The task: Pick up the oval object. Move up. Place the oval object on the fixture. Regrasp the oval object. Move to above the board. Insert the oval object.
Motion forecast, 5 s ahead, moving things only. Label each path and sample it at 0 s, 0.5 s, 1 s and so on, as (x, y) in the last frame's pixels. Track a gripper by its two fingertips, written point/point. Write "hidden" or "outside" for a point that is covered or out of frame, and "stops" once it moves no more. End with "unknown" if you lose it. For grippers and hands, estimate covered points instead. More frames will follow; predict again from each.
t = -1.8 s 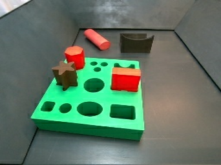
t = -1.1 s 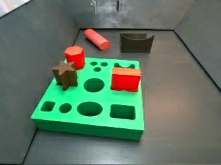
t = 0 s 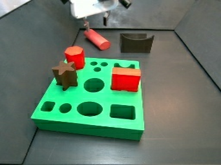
red oval peg: (97, 39) (97, 39) (98, 38) (99, 38) (100, 37) (100, 29) (100, 21) (100, 11) (102, 4) (104, 1) (107, 1)
gripper: (105, 26)/(90, 31) (100, 31)/(84, 36) (95, 36)/(88, 38) (96, 34)/(90, 36) (98, 33)/(91, 35) (97, 25)/(90, 27) (97, 18)/(90, 20) (97, 10)/(89, 12) outside outside outside

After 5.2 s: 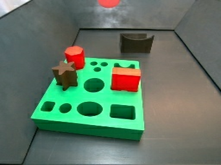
red oval peg: (109, 1) (119, 1) (124, 1) (127, 1) (133, 1) (138, 6) (139, 17) (138, 26) (138, 35) (137, 37) (137, 37)
gripper: outside outside (128, 2)/(118, 2) (134, 2)/(123, 2) (140, 2)/(130, 2) (141, 13)/(132, 13) (140, 30)/(131, 30) (140, 40)/(132, 40) (146, 39)/(127, 38) (149, 24)/(129, 23) (145, 17)/(124, 16)

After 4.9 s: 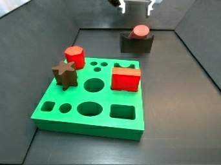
gripper: (148, 17)/(126, 15) (136, 17)/(115, 16) (124, 20)/(103, 18) (119, 33)/(98, 27) (116, 39)/(99, 29) (114, 40)/(104, 27) (112, 41)/(108, 25) (110, 41)/(110, 24) (120, 41)/(120, 23) (129, 41)/(128, 23) (136, 41)/(135, 24)

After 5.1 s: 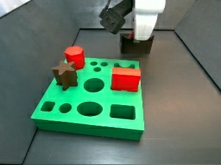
red oval peg: (137, 37) (137, 37) (137, 37) (137, 37) (137, 37) (137, 37) (137, 37) (137, 37) (137, 37) (137, 31) (134, 17)
gripper: (137, 41)/(136, 23) (142, 42)/(141, 24) (142, 42)/(141, 24) (142, 42)/(141, 24) (142, 42)/(141, 24) (142, 42)/(141, 24) (142, 42)/(141, 24) (142, 42)/(141, 24) (142, 42)/(141, 24) (141, 29)/(140, 21) (136, 14)/(136, 6)

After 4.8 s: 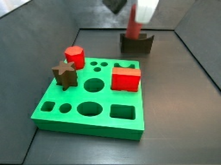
red oval peg: (136, 22) (131, 8) (126, 5) (121, 2) (109, 5) (101, 7) (102, 9) (104, 11) (104, 13) (107, 13) (111, 12)
gripper: (137, 20)/(138, 13) (134, 2)/outside outside outside outside outside outside outside outside outside outside

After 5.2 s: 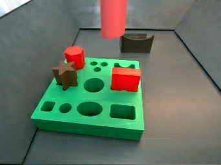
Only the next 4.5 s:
red oval peg: (114, 13) (116, 19) (113, 28) (100, 37) (91, 49) (87, 61) (87, 73) (84, 78) (81, 83) (81, 86)
gripper: outside outside outside (95, 16)/(97, 9) (86, 34)/(91, 25) (85, 56)/(90, 45) (83, 67)/(88, 56) (82, 72)/(88, 60) (72, 80)/(79, 68) (79, 92)/(85, 78)

